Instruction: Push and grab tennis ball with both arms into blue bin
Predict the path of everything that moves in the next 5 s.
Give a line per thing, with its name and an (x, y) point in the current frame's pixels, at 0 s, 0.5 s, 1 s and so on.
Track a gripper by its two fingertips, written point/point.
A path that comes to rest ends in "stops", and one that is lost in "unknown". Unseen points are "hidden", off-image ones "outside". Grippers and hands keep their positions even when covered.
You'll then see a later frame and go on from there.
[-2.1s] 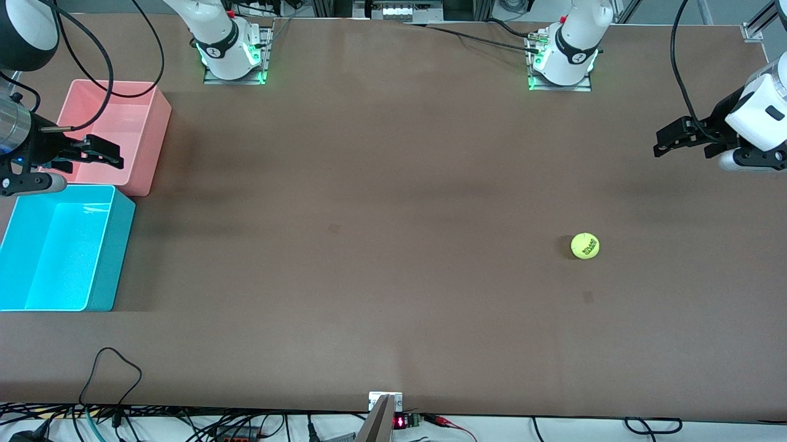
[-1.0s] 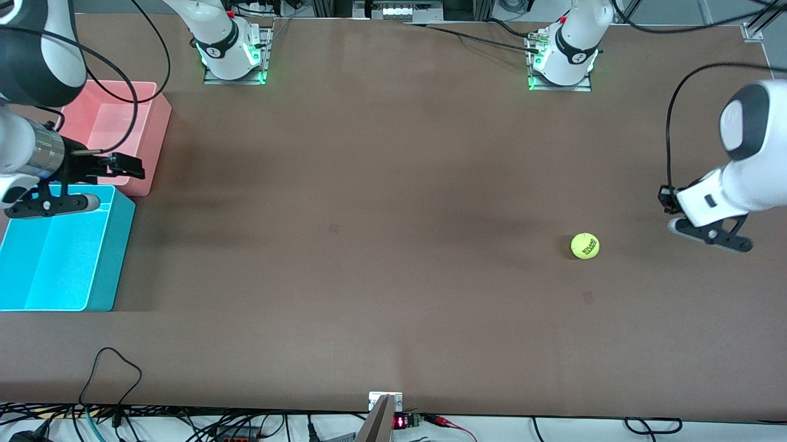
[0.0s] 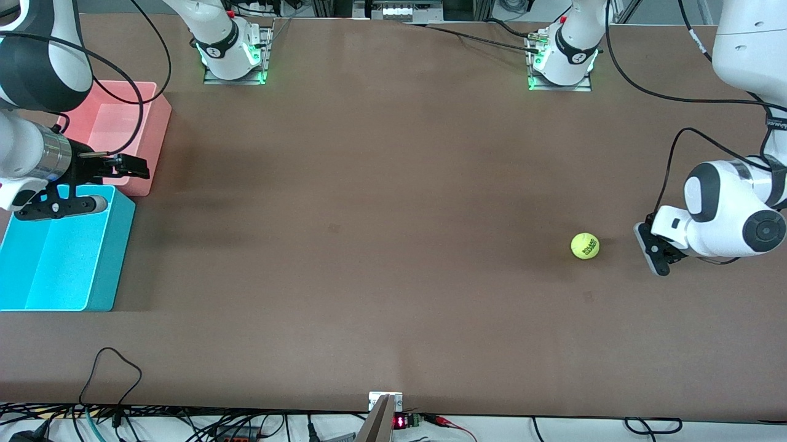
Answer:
yellow tennis ball: (585, 246) (585, 246) (585, 246) (581, 245) (562, 245) (498, 242) (422, 236) (361, 231) (311, 229) (278, 232) (271, 232)
robot's left gripper: (643, 238)/(644, 239) (622, 243)/(622, 243) (616, 247)/(616, 247) (625, 250)/(625, 250) (601, 248)/(601, 248) (556, 246)/(556, 246) (631, 262)/(631, 262) (634, 259)/(634, 259) (629, 244)/(637, 253) (635, 229)/(680, 240) (686, 196)/(738, 197)
robot's right gripper: (103, 180)/(146, 175) (104, 177)/(146, 171) (128, 187)/(167, 182) (158, 202)/(193, 197) (178, 196)/(211, 190) (187, 197)/(219, 191) (188, 201)/(220, 194) (196, 211)/(228, 204) (219, 214)/(250, 204) (232, 227)/(259, 209) (232, 244)/(258, 223)

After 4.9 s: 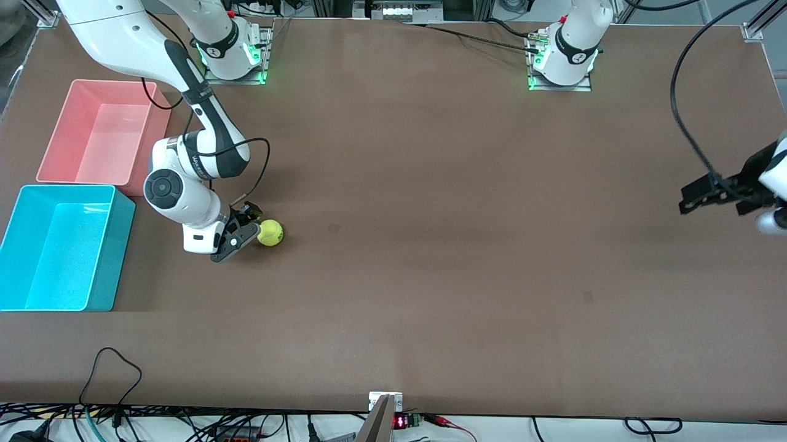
yellow tennis ball: (269, 232) (277, 232) (278, 232) (278, 232) (278, 232) (278, 232) (278, 232) (256, 237) (232, 243) (168, 237) (84, 225)
robot's left gripper: (682, 210)/(734, 211) (674, 180)/(725, 181) (660, 165)/(708, 166) (658, 164)/(705, 164) (654, 162)/(701, 162) stops
robot's right gripper: (229, 244)/(255, 223) (240, 242)/(265, 221) (247, 240)/(271, 217) (256, 238)/(279, 215) (266, 242)/(288, 218) (270, 246)/(292, 222) (269, 246)/(291, 223) (272, 244)/(287, 228) (247, 253)/(263, 238) (165, 248)/(186, 236) (60, 228)/(85, 218)

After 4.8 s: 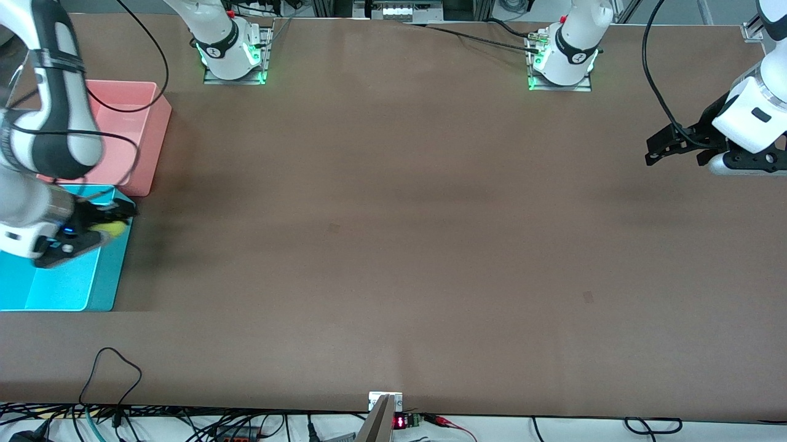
yellow tennis ball: (109, 226) (45, 225) (67, 232) (84, 231) (90, 226) stops
robot's right gripper: (104, 232)/(127, 222) (38, 232)/(63, 224) (60, 240)/(83, 232) (81, 239)/(102, 232) (93, 231)/(112, 225) (81, 234)/(111, 224) (39, 246)/(79, 233) (22, 220)/(70, 205) (59, 186)/(108, 176) (54, 180)/(103, 173) (46, 171)/(96, 165)

